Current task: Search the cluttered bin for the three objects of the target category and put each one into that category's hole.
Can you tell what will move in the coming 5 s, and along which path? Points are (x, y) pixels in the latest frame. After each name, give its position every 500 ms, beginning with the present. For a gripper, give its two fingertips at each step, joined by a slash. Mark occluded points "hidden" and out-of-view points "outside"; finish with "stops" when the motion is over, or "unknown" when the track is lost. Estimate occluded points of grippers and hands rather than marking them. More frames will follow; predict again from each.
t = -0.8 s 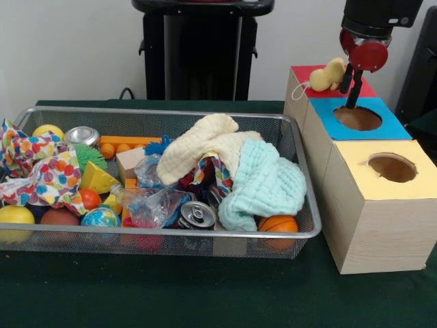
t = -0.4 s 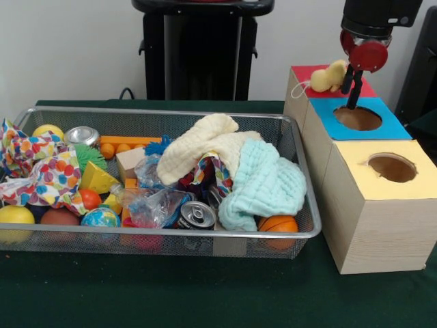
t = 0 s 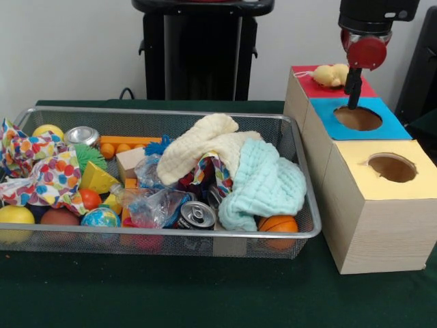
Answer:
gripper: (351, 104)/(347, 93) (323, 107)/(321, 96) (306, 111)/(304, 101) (305, 108)/(302, 97) (354, 82)/(346, 71) (360, 79)/(352, 68) (338, 89)/(335, 83) (331, 87)/(331, 87) (337, 81)/(337, 81) (347, 68)/(347, 68) (332, 76)/(332, 76)

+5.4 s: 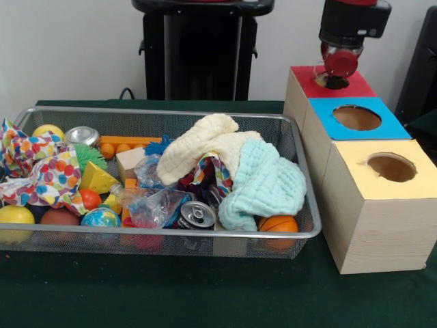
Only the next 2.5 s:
gripper: (322, 107)/(322, 107) (320, 107)/(320, 107) (326, 55)/(326, 55) (302, 35)/(302, 35) (262, 46)/(262, 46) (239, 58)/(239, 58)

